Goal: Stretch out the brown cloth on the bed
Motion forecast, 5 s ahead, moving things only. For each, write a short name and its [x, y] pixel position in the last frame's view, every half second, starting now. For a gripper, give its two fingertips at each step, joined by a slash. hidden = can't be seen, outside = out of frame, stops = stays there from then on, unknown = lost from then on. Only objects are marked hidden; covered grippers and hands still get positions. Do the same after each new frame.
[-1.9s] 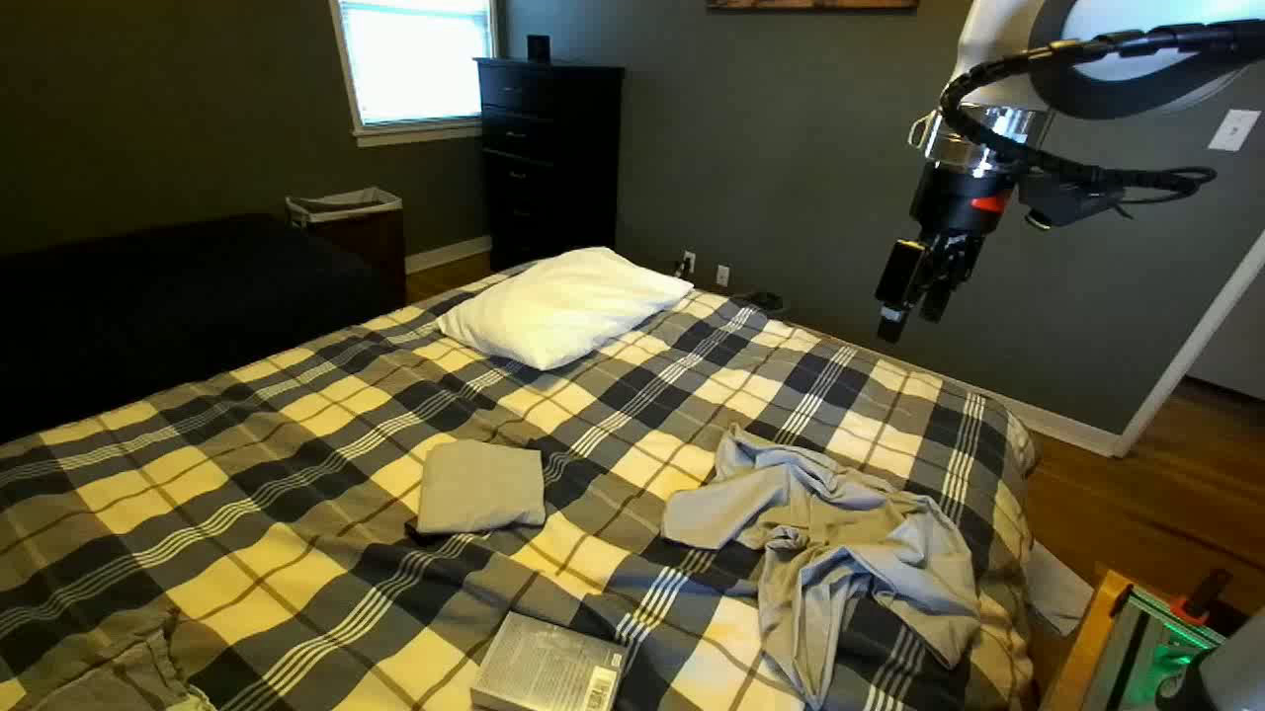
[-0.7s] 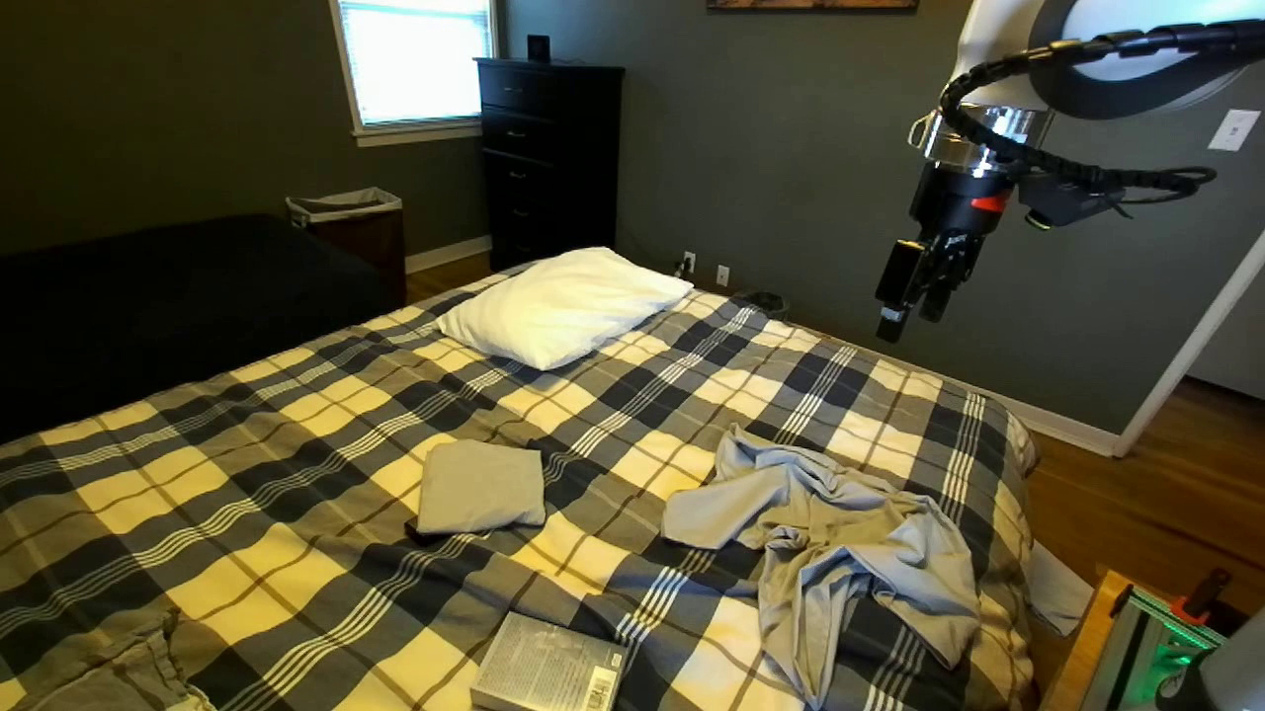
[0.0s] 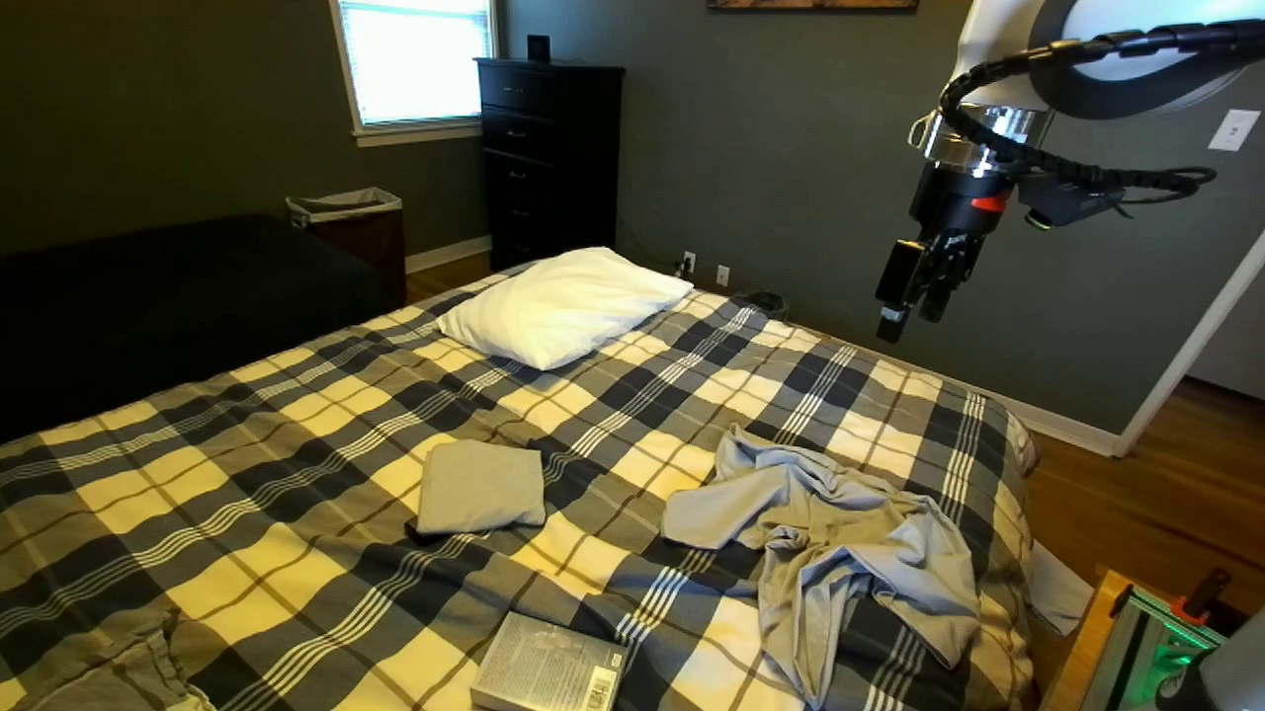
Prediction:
gripper: [928, 319]/[890, 338] [928, 318]/[890, 338] [937, 323]/[902, 340] [899, 348]/[883, 363] [867, 353]/[852, 364] [837, 359]/[826, 378] [786, 388]/[775, 417] [781, 407]/[771, 437] [772, 400]/[759, 432] [754, 411]/[740, 444] [748, 430]/[741, 447]

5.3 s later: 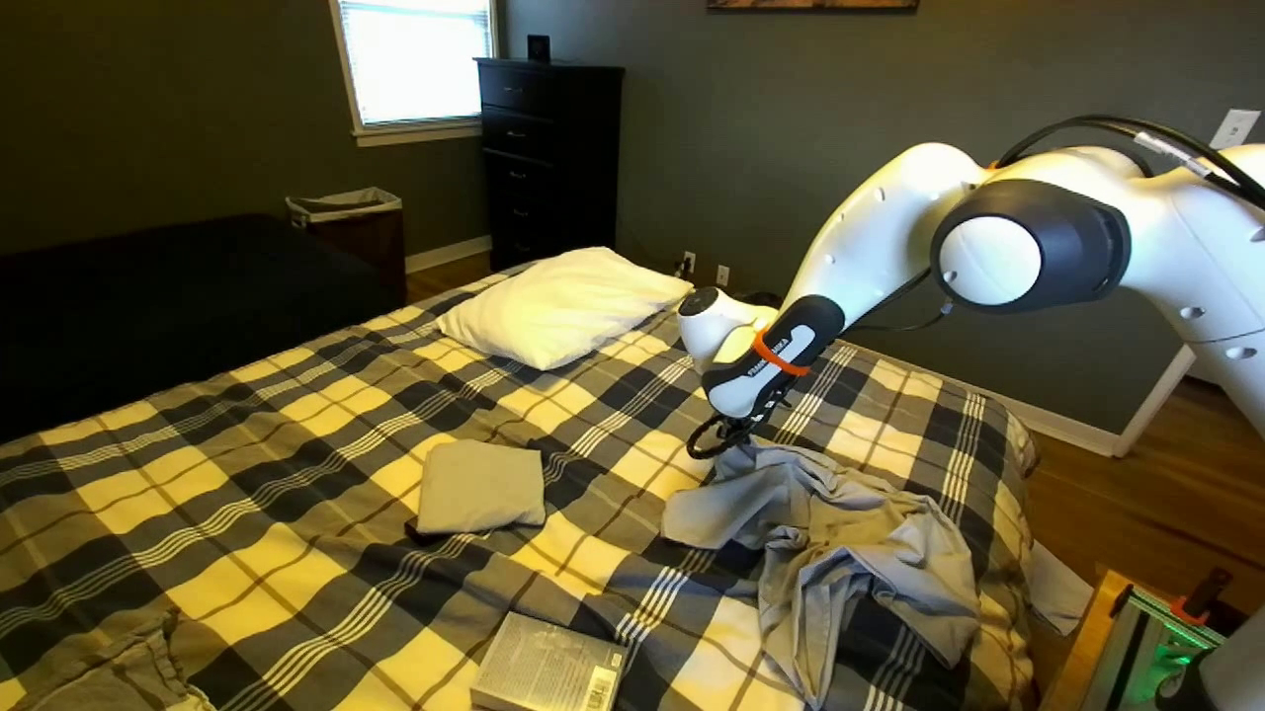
grey-brown cloth: [832, 541] [831, 539] [830, 535] [832, 523] [835, 513] [840, 509] [842, 519] stops
gripper: [747, 436]/[745, 441] [785, 412]/[785, 413] [796, 393]/[796, 394] [829, 339]/[829, 339] [830, 320]/[829, 320] [858, 320]/[857, 320] [876, 316]/[862, 326] [825, 309]/[794, 333] [753, 345]/[721, 370] [746, 361]/[714, 383] [730, 378]/[702, 403]

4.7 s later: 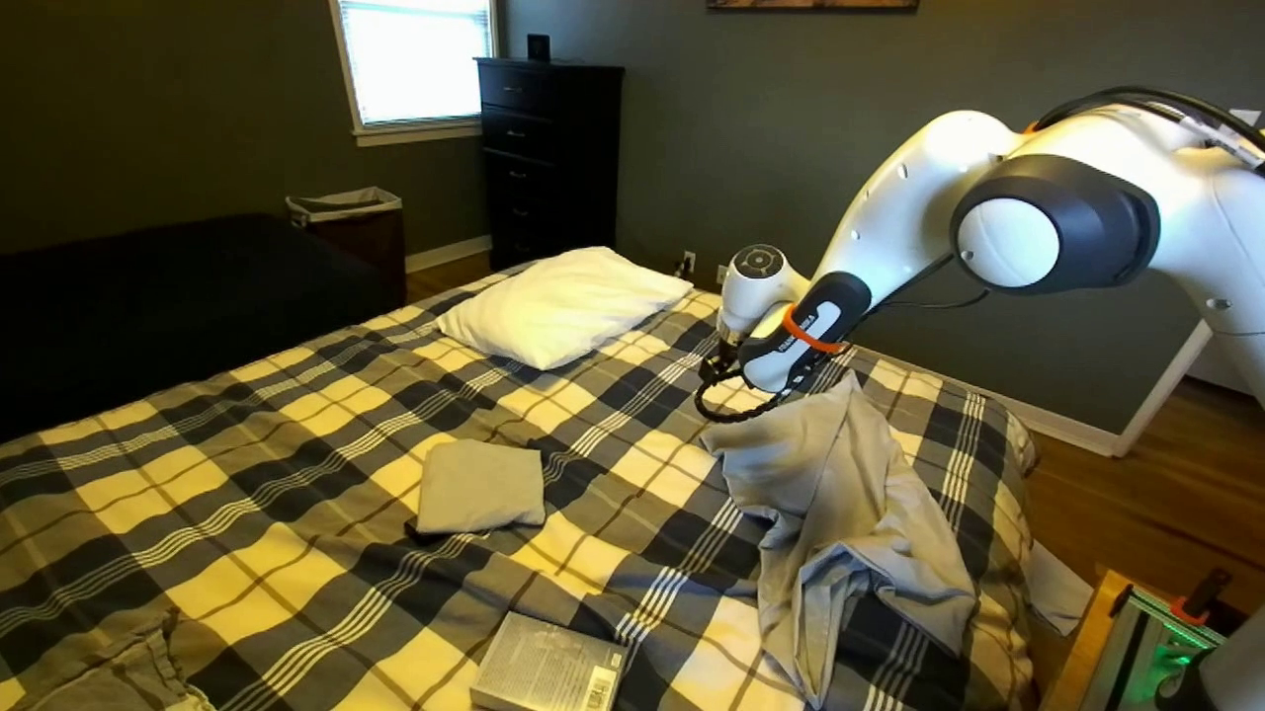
gripper: [745, 360]/[713, 382] [727, 388]/[701, 414] [732, 391]/[710, 420] [741, 408]/[710, 434] [744, 417]/[710, 441] [734, 411]/[699, 433] [718, 409]/[684, 431] [717, 424]/[689, 442] [721, 435]/[713, 440] [692, 401]/[691, 401] [672, 355]/[671, 355]

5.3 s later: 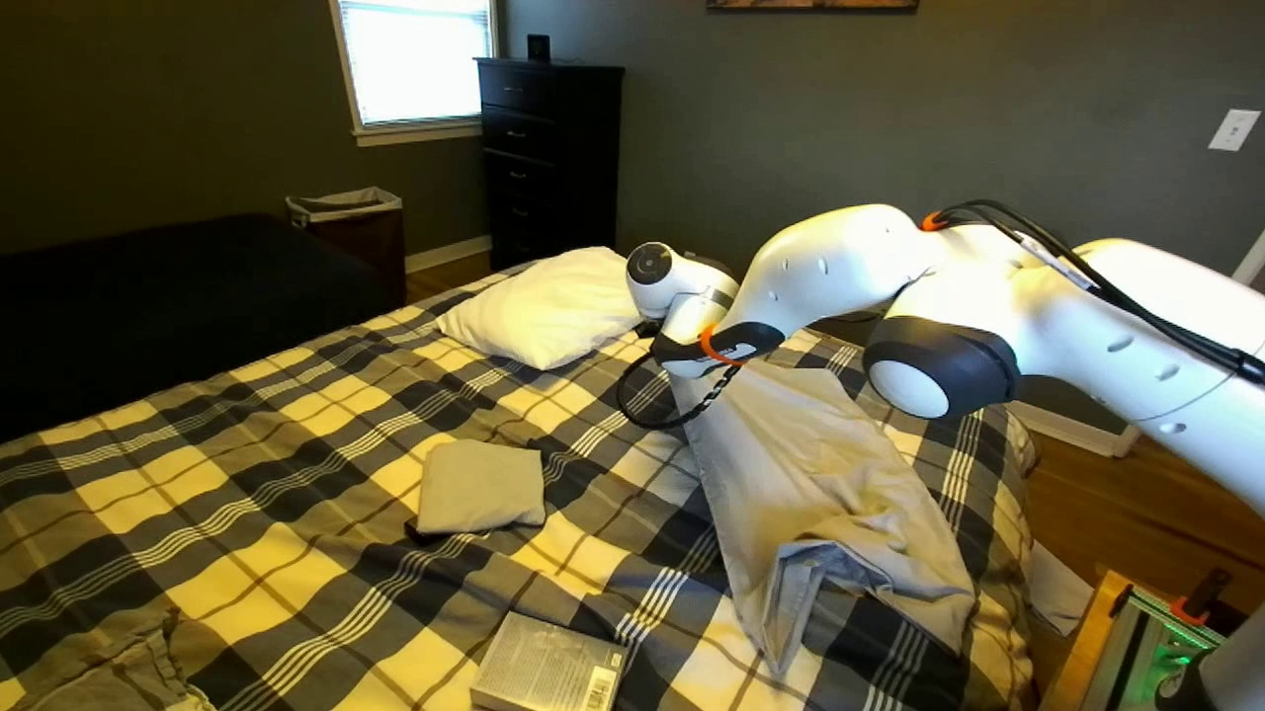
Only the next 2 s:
grey-brown cloth: [818, 502] [808, 492] [800, 486] stops
gripper: [667, 329]/[667, 330] [655, 291]/[654, 291] [661, 267]/[660, 267] [660, 260]/[644, 268] [672, 261]/[636, 276]

